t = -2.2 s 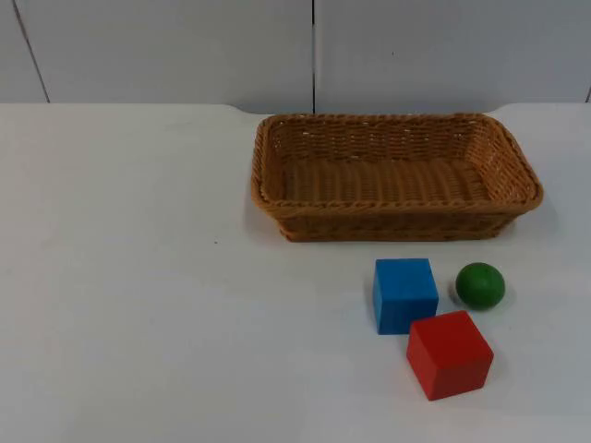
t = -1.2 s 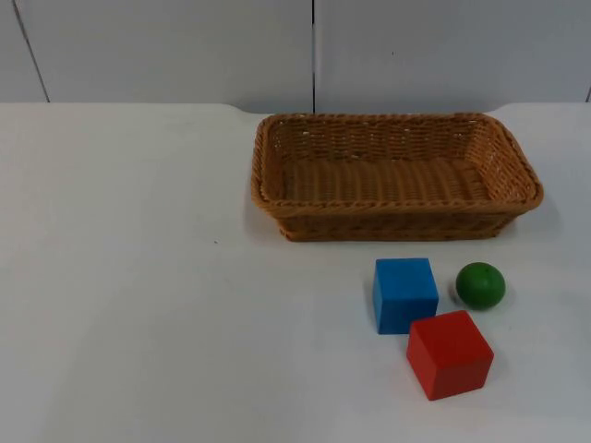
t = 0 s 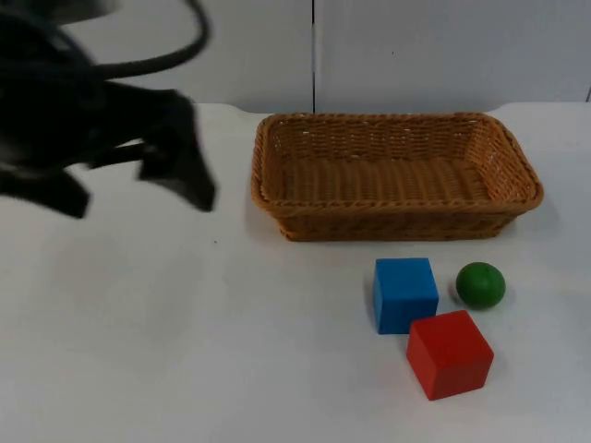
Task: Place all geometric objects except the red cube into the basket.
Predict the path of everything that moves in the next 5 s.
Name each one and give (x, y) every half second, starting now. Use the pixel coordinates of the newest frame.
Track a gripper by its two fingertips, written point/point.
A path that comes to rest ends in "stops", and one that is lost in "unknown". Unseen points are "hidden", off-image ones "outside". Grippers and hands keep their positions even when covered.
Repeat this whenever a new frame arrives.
blue cube: (404, 295) (404, 295) (404, 295) (404, 295) (404, 295) (404, 295) (396, 287) (383, 273) (373, 216) (344, 136) (311, 133)
left gripper: (83, 214)/(209, 208) (257, 206)/(383, 221) (298, 227)/(422, 227) (317, 255)/(435, 256) (337, 271)/(451, 278) (344, 281)/(455, 292) (342, 275)/(441, 286) (341, 258)/(420, 269) (338, 196)/(409, 211) (312, 114)/(380, 131) (281, 117)/(339, 127)

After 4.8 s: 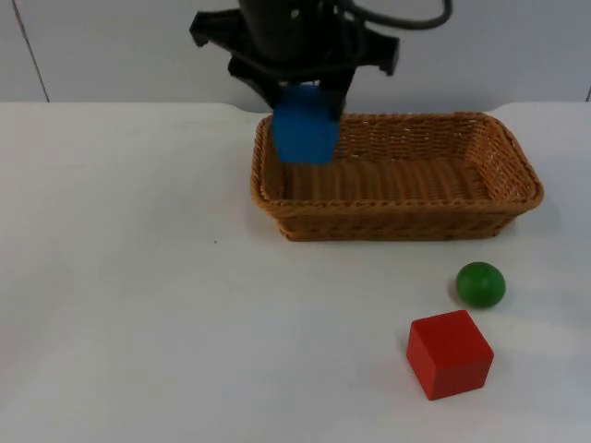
blue cube: (306, 125) (319, 147) (328, 156) (337, 166) stops
left gripper: (275, 107)/(336, 118) (291, 131)/(344, 141) (279, 118)/(354, 128) (267, 105)/(364, 114) (202, 138)/(313, 155) (68, 187)/(169, 192) (0, 227)/(51, 222) (0, 244)/(19, 239) (0, 251)/(10, 244) (0, 257)/(2, 250) (0, 258)/(0, 251)
right gripper: outside outside outside outside outside outside outside outside outside (452, 266)/(574, 251) (454, 271)/(553, 262)

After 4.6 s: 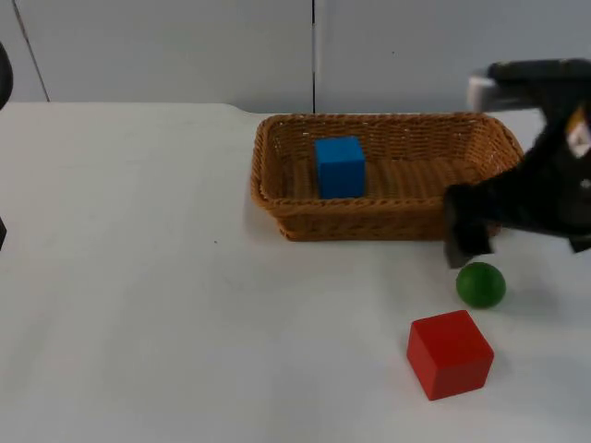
green ball: (480, 285) (482, 285) (483, 285) (502, 224) (560, 172) (548, 128) (476, 122) (448, 157) (448, 167) (445, 160) (441, 154)
right gripper: (452, 266)/(574, 251) (454, 273)/(548, 265) (456, 280)/(521, 278) (473, 220)/(530, 221) (529, 171)/(572, 173) (518, 128)/(564, 126) (450, 122)/(500, 115) (407, 153)/(475, 144) outside outside outside

